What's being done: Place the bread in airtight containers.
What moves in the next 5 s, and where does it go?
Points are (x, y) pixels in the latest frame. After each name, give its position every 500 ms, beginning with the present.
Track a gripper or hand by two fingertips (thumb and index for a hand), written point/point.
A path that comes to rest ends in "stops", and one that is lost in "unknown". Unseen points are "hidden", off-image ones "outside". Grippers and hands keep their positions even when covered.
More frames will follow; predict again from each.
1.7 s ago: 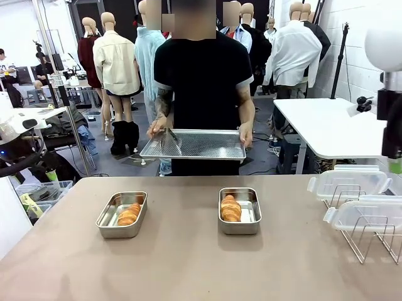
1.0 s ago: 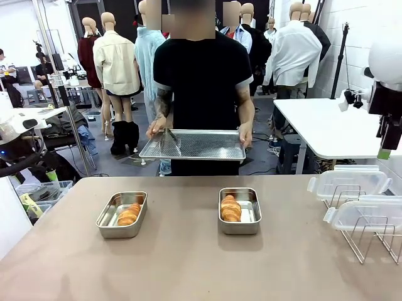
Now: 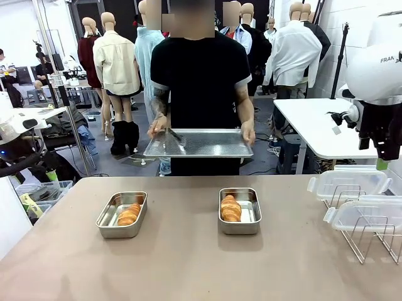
metal tray: (199, 143) (256, 139) (313, 135) (348, 132) stops
metal tongs: (173, 140) (242, 138) (310, 136) (351, 135) stops
hand on the left: (156, 130)/(152, 138) (229, 133)/(228, 140) (302, 136)/(305, 141) (337, 138)/(341, 144) (316, 140)/(318, 147) (250, 155)/(249, 162) (166, 175)/(163, 182) (163, 175)/(159, 182) (167, 175)/(164, 182) (171, 174)/(168, 182) (174, 174)/(171, 182)
hand on the right: (246, 139)/(250, 145) (277, 129)/(282, 134) (307, 120)/(315, 122) (323, 114)/(331, 115) (316, 114)/(325, 113) (289, 138)/(295, 138) (248, 173)/(252, 178) (240, 174)/(244, 180) (241, 174)/(245, 181) stops

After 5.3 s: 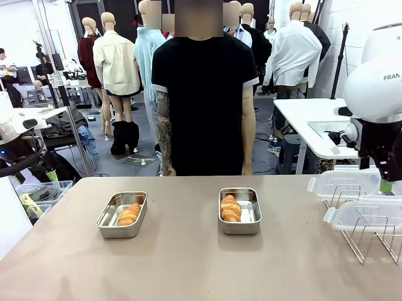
clear plastic lid: (370, 215) (370, 215) (370, 215) (370, 215) (371, 214) (371, 212) (372, 211) (371, 211) (368, 198) (351, 152) (281, 117)
hand on the left: (174, 174)/(171, 182) (173, 174)/(170, 182) (173, 174)/(170, 182) (172, 174)/(169, 182) (172, 174)/(169, 182) (172, 174)/(169, 182) (172, 174)/(169, 182) (172, 174)/(169, 182) (171, 174)/(168, 182) (173, 174)/(170, 181) (205, 142)/(207, 153)
hand on the right: (244, 175)/(247, 182) (242, 175)/(246, 182) (241, 175)/(245, 182) (241, 175)/(245, 182) (241, 175)/(245, 182) (241, 175)/(245, 182) (241, 175)/(245, 182) (241, 175)/(244, 182) (240, 175)/(244, 182) (242, 175)/(246, 182) (257, 149)/(251, 161)
robot's right gripper: (365, 171)/(384, 191) (363, 188)/(382, 209) (359, 193)/(376, 214) (359, 197)/(374, 217) (357, 197)/(371, 217) (360, 203)/(367, 214) (361, 207)/(362, 208) (360, 206)/(361, 207) (358, 194)/(359, 196) (346, 149)/(347, 151) (282, 113)/(283, 115)

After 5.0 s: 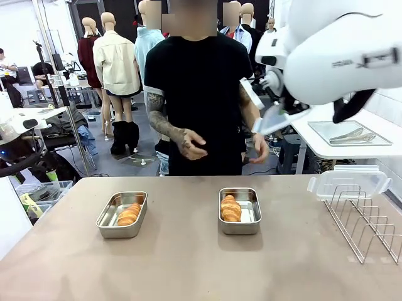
clear plastic lid: (281, 117) (272, 112) (262, 108) (258, 107) (249, 118) (200, 118) (180, 123) (169, 129) (148, 153) (124, 192) (122, 209)
hand on the left: (205, 142)/(207, 153) (216, 134)/(224, 138) (227, 125)/(242, 123) (231, 124)/(249, 119) (229, 130)/(232, 142) (186, 116)/(183, 128) (166, 118)/(168, 127) (154, 125)/(162, 133) (132, 148)/(132, 155) (110, 185)/(95, 190) (108, 202)/(96, 206)
hand on the right: (257, 149)/(251, 161) (265, 131)/(257, 141) (273, 112)/(263, 120) (276, 107)/(265, 114) (266, 109)/(257, 116) (215, 105)/(218, 118) (196, 111)/(200, 125) (186, 119)/(189, 133) (166, 146)/(171, 155) (144, 185)/(154, 191) (139, 202)/(150, 210)
robot's right gripper: (282, 113)/(283, 115) (255, 104)/(256, 106) (252, 104)/(253, 106) (250, 100)/(254, 109) (265, 94)/(278, 112) (310, 110)/(329, 125) (334, 125)/(354, 139) (328, 122)/(348, 136) stops

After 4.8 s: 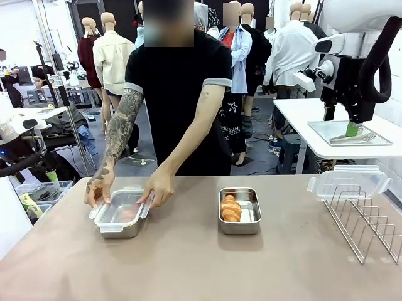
hand on the left: (107, 201)/(94, 206) (109, 202)/(100, 206) (117, 197)/(108, 204) (125, 191)/(116, 201) (133, 186)/(125, 198) (142, 182)/(136, 192) (152, 178)/(147, 187) (161, 175)/(157, 182) (170, 175)/(167, 182) (176, 174)/(173, 182) (176, 174)/(172, 182)
hand on the right: (139, 201)/(151, 208) (139, 202)/(148, 213) (132, 206)/(136, 220) (124, 210)/(125, 228) (126, 211)/(124, 231) (165, 198)/(165, 213) (203, 185)/(206, 196) (236, 175)/(240, 182) (242, 175)/(246, 182) stops
robot's right gripper: (329, 122)/(349, 136) (329, 122)/(349, 136) (329, 122)/(349, 136) (329, 122)/(349, 136) (329, 122)/(349, 136) (329, 122)/(349, 136) (329, 122)/(349, 136) (329, 122)/(349, 136) (330, 119)/(350, 134) (337, 131)/(353, 148) (339, 149)/(351, 166)

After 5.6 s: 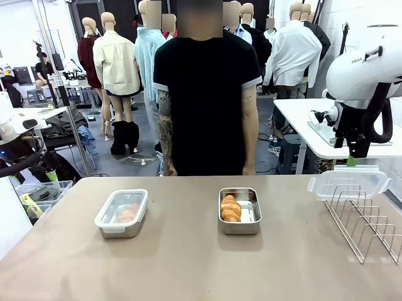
clear plastic lid: (350, 184) (350, 184) (350, 184) (349, 183) (347, 180) (345, 172) (342, 156) (322, 123) (270, 103) (258, 110) (257, 110)
hand on the left: (176, 174)/(172, 182) (176, 174)/(172, 182) (176, 174)/(172, 182) (176, 174)/(172, 182) (175, 174)/(172, 182) (175, 174)/(171, 182) (174, 174)/(171, 182) (178, 174)/(175, 181) (215, 140)/(219, 156) (229, 124)/(246, 121) (229, 124)/(245, 122)
hand on the right: (244, 175)/(247, 182) (244, 175)/(247, 182) (244, 175)/(247, 182) (244, 175)/(247, 182) (244, 175)/(247, 182) (244, 175)/(247, 182) (244, 175)/(247, 182) (244, 175)/(248, 182) (259, 152)/(255, 162) (271, 111)/(263, 119) (270, 111)/(263, 119)
robot's right gripper: (338, 150)/(350, 167) (337, 159)/(347, 174) (332, 165)/(341, 179) (332, 168)/(339, 179) (333, 171)/(335, 176) (332, 169)/(333, 170) (330, 150)/(331, 152) (307, 115)/(308, 117) (260, 99)/(262, 101) (250, 104)/(251, 106) (249, 104)/(251, 106)

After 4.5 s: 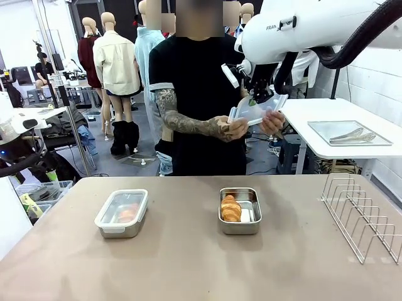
clear plastic lid: (258, 110) (257, 110) (249, 116) (220, 120) (206, 123) (202, 128) (215, 153) (235, 193) (239, 203) stops
hand on the left: (229, 124)/(246, 121) (229, 124)/(245, 122) (223, 127)/(239, 131) (200, 124)/(211, 129) (186, 124)/(199, 130) (182, 127)/(197, 136) (199, 152)/(198, 159) (220, 189)/(206, 194) (224, 197)/(209, 205) (224, 199)/(212, 207) (225, 199)/(214, 209)
hand on the right: (271, 111)/(263, 119) (270, 111)/(263, 119) (264, 115)/(256, 122) (239, 115)/(233, 123) (226, 115)/(217, 127) (222, 119)/(212, 131) (230, 147)/(232, 154) (249, 187)/(263, 187) (253, 197)/(267, 201) (253, 198)/(266, 205) (253, 199)/(265, 208)
robot's right gripper: (250, 104)/(251, 106) (249, 104)/(251, 106) (262, 91)/(271, 101) (302, 92)/(318, 104) (318, 116)/(334, 128) stops

